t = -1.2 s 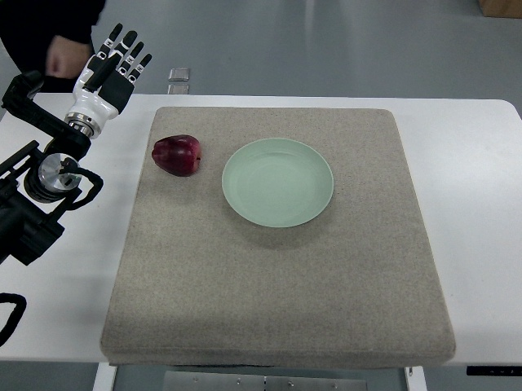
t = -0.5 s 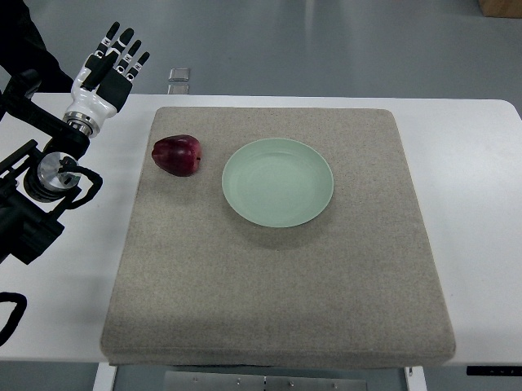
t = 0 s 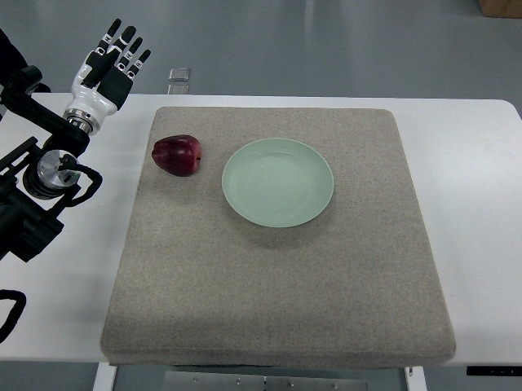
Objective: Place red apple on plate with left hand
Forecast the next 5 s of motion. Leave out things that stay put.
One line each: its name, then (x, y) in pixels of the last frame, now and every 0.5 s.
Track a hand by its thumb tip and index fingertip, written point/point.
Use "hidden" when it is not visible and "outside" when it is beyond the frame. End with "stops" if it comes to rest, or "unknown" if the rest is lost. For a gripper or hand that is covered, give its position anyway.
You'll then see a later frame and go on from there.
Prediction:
black and white robot hand: (132, 28)/(118, 20) (133, 29)/(120, 21) (134, 29)/(121, 21) (143, 32)/(127, 18) (194, 67)/(181, 16) (212, 112)/(216, 37) (182, 139)/(209, 69) (159, 157)/(198, 97) (163, 174)/(203, 118) (170, 183)/(208, 132) (173, 190)/(207, 147)

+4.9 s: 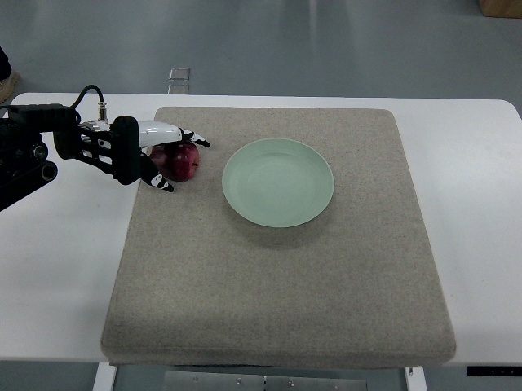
red apple: (175, 160) (177, 162) (225, 132) (270, 158) (272, 174) (274, 180) (277, 184) stops
black and white robot hand: (173, 191)/(210, 145) (176, 184)/(205, 150) (221, 158)/(254, 122) (262, 183)/(300, 151) (265, 198)/(303, 168) (267, 204)/(305, 174) (262, 201)/(316, 154) (259, 134)/(297, 66) (173, 62)/(175, 29) (113, 9)/(87, 1) (134, 25)/(107, 15)

